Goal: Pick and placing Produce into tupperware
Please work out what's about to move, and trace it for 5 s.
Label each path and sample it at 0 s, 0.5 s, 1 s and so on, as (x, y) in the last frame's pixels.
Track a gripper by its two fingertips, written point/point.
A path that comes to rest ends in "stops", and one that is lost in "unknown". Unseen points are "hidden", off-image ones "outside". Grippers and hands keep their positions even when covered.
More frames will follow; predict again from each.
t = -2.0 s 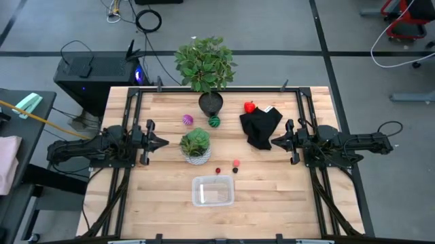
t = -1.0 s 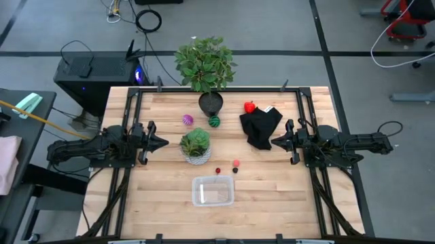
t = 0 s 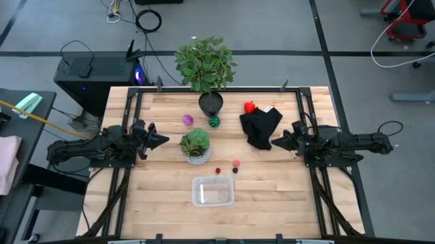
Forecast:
robot's left gripper: (169, 139)/(169, 140) (169, 136)/(169, 136) (148, 110)/(148, 111) (146, 81)/(147, 82) (161, 99)/(164, 104) (154, 104)/(161, 110) stops
robot's right gripper: (271, 143)/(271, 142) (271, 132)/(272, 131) (284, 103)/(284, 103) (283, 82)/(283, 81) (289, 96)/(289, 95) (282, 92)/(283, 92) (269, 91)/(272, 89) (254, 86)/(257, 84) (252, 89)/(255, 86) (248, 102)/(257, 95) (247, 104)/(260, 99)

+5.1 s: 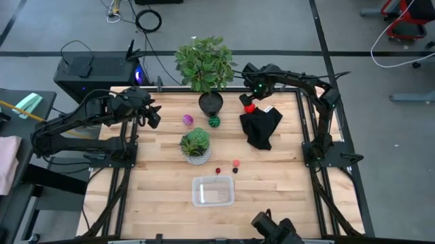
red toy bell pepper: (249, 107) (249, 107) (249, 107) (250, 107) (252, 104) (256, 99) (260, 93) (262, 96) (255, 111) (235, 143) (221, 164)
robot's right gripper: (246, 106)/(259, 100) (244, 106)/(257, 101) (243, 108)/(256, 103) (244, 112)/(257, 107) (246, 112)/(255, 108) (247, 112)/(257, 108) (253, 101)/(263, 98) (261, 101)/(270, 96) (253, 122)/(261, 116) (232, 157)/(235, 147) (220, 183)/(220, 171)

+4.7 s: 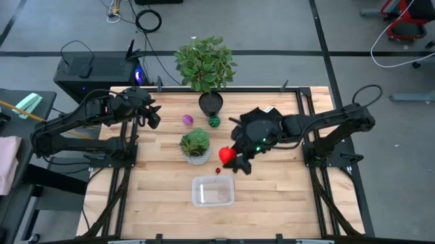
red toy bell pepper: (227, 155) (218, 169) (213, 179) (214, 182) (215, 186) (216, 188) (218, 189) hidden hidden hidden (226, 187)
robot's right gripper: (223, 168)/(225, 158) (215, 188)/(215, 176) (211, 195)/(211, 182) (214, 196)/(213, 183) (218, 195)/(214, 181) (220, 196)/(216, 182) (222, 196)/(217, 182) (224, 197)/(219, 183) (225, 198)/(221, 183) (220, 191)/(218, 175) (244, 172)/(245, 157)

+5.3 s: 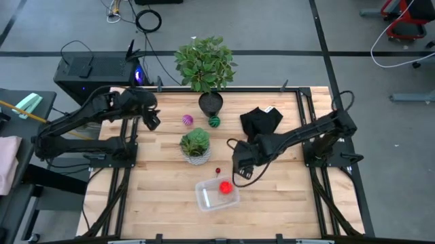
robot's left gripper: (155, 105)/(160, 111) (169, 99)/(172, 105) (170, 96)/(175, 101) (168, 98)/(173, 102) (173, 107)/(178, 116) (177, 107)/(180, 121) (183, 109)/(186, 121) (187, 111)/(190, 123) (187, 114)/(192, 124) (190, 116)/(194, 126) (190, 116)/(194, 125)
robot's right gripper: (244, 164)/(251, 152) (246, 156)/(256, 147) (267, 152)/(276, 142) (279, 146)/(288, 138) (276, 145)/(286, 140) stops

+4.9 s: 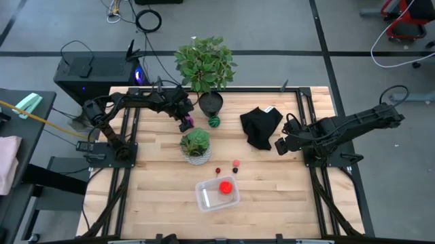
purple striped toy onion: (188, 121) (188, 121) (181, 116) (172, 107) (174, 109) (187, 121) (198, 137) (207, 152) (210, 169) (213, 186) (213, 193)
robot's left gripper: (190, 116)/(194, 126) (190, 117)/(193, 124) (179, 114)/(183, 121) (172, 105)/(176, 110) (177, 104)/(178, 109) (190, 117)/(191, 124) (205, 135)/(205, 144) (211, 147)/(210, 158) (216, 166)/(213, 178) (217, 182)/(214, 194) (218, 185)/(214, 197)

